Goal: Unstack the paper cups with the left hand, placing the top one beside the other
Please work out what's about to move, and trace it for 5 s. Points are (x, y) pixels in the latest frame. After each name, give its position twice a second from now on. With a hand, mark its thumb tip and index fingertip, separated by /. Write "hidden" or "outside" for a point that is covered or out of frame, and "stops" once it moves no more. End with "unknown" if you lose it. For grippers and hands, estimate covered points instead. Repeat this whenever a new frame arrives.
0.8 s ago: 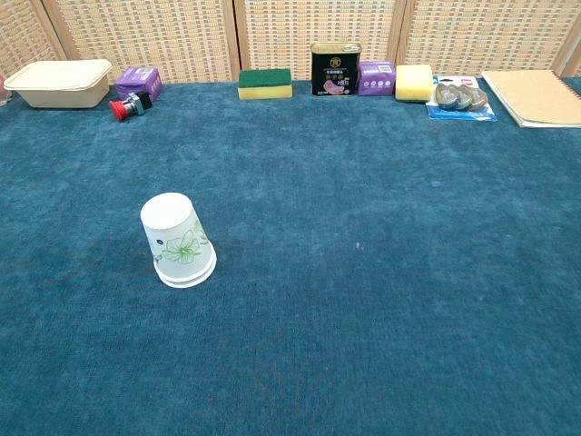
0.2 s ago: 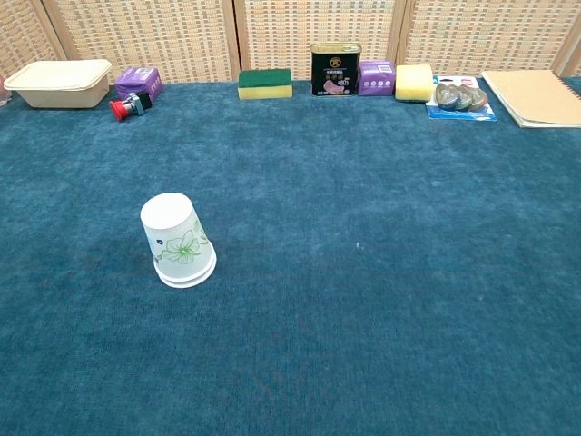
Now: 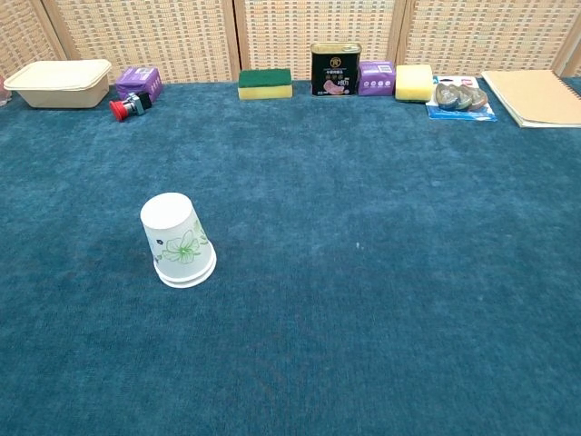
white floral paper cup: (176, 236) (176, 236) (176, 236) (176, 236) (176, 236) (176, 236) (176, 236) (175, 235) (174, 221) (148, 156) (97, 148)
silver and black robot hand: outside (20, 203)/(90, 115) (94, 220)/(155, 145) (148, 235)/(202, 169) (145, 242)/(196, 178) (145, 241)/(189, 187) (145, 239)/(182, 194) (147, 235)/(178, 195) (146, 220)/(177, 179) (111, 152)/(142, 104) (54, 143)/(85, 96)

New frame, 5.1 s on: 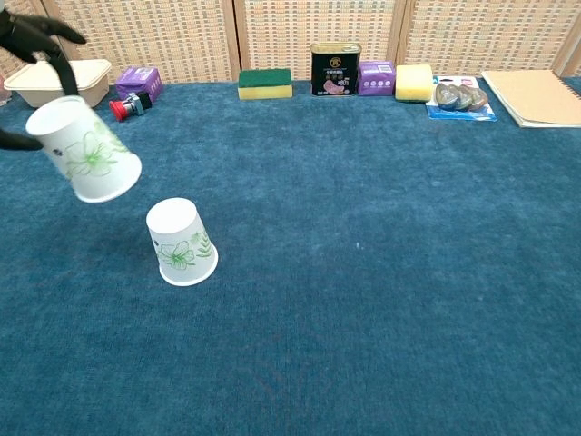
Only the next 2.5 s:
white floral paper cup: (85, 150) (84, 222) (101, 228) (111, 230) (121, 236) (121, 236)
silver and black robot hand: (42, 144)/(73, 98) (48, 219)/(78, 180) (66, 225)/(95, 186) (78, 227)/(106, 188) (86, 229)/(125, 181) (54, 207)/(110, 106)

